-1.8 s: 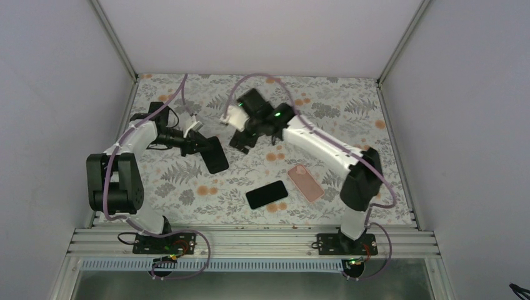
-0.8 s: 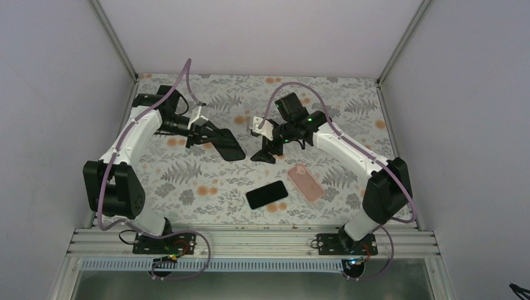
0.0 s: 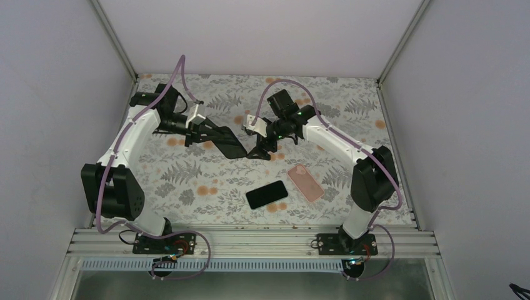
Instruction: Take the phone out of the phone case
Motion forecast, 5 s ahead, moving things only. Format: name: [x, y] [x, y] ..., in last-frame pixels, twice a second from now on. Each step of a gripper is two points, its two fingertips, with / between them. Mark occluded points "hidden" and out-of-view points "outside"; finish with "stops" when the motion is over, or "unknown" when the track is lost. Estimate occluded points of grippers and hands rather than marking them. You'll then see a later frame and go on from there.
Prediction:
black phone: [229, 143] [228, 143] [228, 145] [232, 145] [236, 149] [238, 157] [239, 149] [242, 142] [241, 142] [239, 136] [239, 133]
black phone case: [229, 143] [228, 143] [228, 145] [232, 145] [236, 149] [238, 157] [239, 149] [242, 142] [241, 142] [239, 136] [239, 133]
robot's left gripper: [224, 133]/[223, 136] [224, 133]/[223, 136] [224, 135]/[223, 138] [227, 136]/[226, 139] [236, 142]/[235, 145] [237, 151]/[236, 154] [236, 142]/[236, 145] [239, 132]/[238, 135] [239, 133]/[238, 136] [236, 129]/[235, 132] [235, 126]/[234, 129]
robot's right gripper: [248, 157]/[249, 134] [246, 166]/[246, 143] [244, 163]/[245, 142] [248, 160]/[249, 139] [254, 162]/[254, 142] [260, 139]/[264, 118] [268, 160]/[269, 138] [261, 161]/[262, 141] [260, 156]/[262, 137] [257, 145]/[261, 126] [252, 141]/[257, 120]

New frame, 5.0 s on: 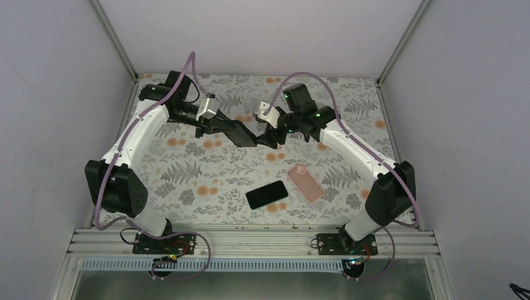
black phone: [239, 133] [233, 137] [227, 131] [255, 107] [261, 83] [260, 78] [259, 76] [259, 76] [259, 74] [262, 73] [263, 71]
black phone case: [239, 133] [233, 137] [227, 131] [255, 107] [261, 83] [260, 78] [259, 76] [259, 76] [259, 74] [262, 73] [263, 71]
robot's left gripper: [236, 126]/[235, 130] [232, 126]/[231, 128] [229, 120]/[227, 128] [213, 93]/[217, 120] [244, 92]/[254, 120] [256, 84]/[269, 104] [256, 83]/[269, 102] [257, 81]/[270, 98] [253, 79]/[267, 95] [249, 78]/[260, 90] [256, 82]/[258, 85]
robot's right gripper: [253, 141]/[258, 121] [242, 142]/[246, 122] [237, 138]/[237, 135] [263, 113]/[264, 112] [270, 94]/[271, 94] [267, 88]/[268, 88] [266, 87]/[267, 87] [266, 87]/[266, 87] [265, 87]/[266, 87] [262, 88]/[263, 88] [261, 85]/[262, 85]

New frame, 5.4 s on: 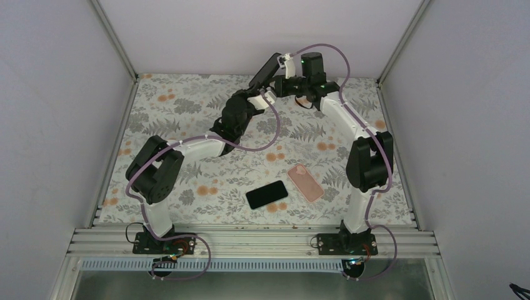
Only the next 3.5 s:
black phone: [265, 73] [265, 79] [220, 58] [210, 106] [215, 151] [241, 173] stops
black phone case: [265, 73] [266, 79] [317, 83] [305, 106] [317, 147] [324, 167] stops
robot's left gripper: [257, 82]/[258, 83] [257, 88]/[258, 90] [226, 74]/[228, 75] [210, 98]/[211, 100] [208, 158]/[208, 159] [235, 169]/[229, 192] [232, 135]/[234, 162] [150, 80]/[174, 98]
robot's right gripper: [264, 85]/[264, 85] [270, 91]/[270, 91] [308, 96]/[308, 96] [312, 110]/[313, 110] [324, 157]/[325, 156] [334, 173]/[346, 170] [345, 132]/[365, 123] [342, 115]/[365, 107]

